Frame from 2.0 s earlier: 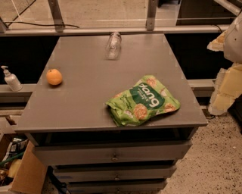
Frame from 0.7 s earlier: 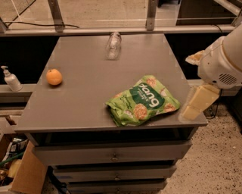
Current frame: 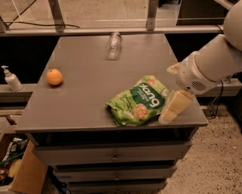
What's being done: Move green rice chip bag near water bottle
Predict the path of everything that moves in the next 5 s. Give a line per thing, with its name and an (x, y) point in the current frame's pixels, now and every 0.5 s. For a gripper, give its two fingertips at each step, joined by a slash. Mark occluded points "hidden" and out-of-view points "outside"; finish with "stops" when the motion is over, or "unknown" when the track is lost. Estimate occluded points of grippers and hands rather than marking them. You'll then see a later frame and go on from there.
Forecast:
green rice chip bag: (141, 102) (140, 101) (139, 100) (138, 99) (137, 98) (145, 93) (170, 78) (178, 68) (177, 60) (173, 54) (169, 48)
robot gripper: (162, 121)/(168, 70) (151, 118)/(157, 77) (141, 114)/(146, 85) (141, 109)/(145, 87) (142, 103)/(144, 90) (149, 92)/(151, 85) (172, 72)/(175, 66) (180, 60)/(182, 55) (179, 52)/(181, 48) (174, 45)/(176, 41) (169, 38)/(172, 35)

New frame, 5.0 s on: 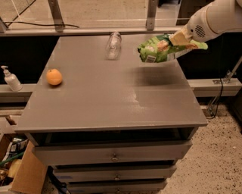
green rice chip bag: (169, 48) (164, 44) (160, 39) (154, 38) (148, 39) (145, 42) (143, 45) (142, 47) (143, 49) stops
robot gripper: (169, 38)/(172, 35) (164, 35)/(167, 33) (160, 30)/(162, 28) (154, 29)/(156, 28) (147, 30)/(150, 28) (145, 33)/(147, 31) (142, 37)/(144, 34) (140, 41)/(143, 36) (135, 46)/(143, 37) (132, 49)/(144, 37) (133, 49)/(146, 36)

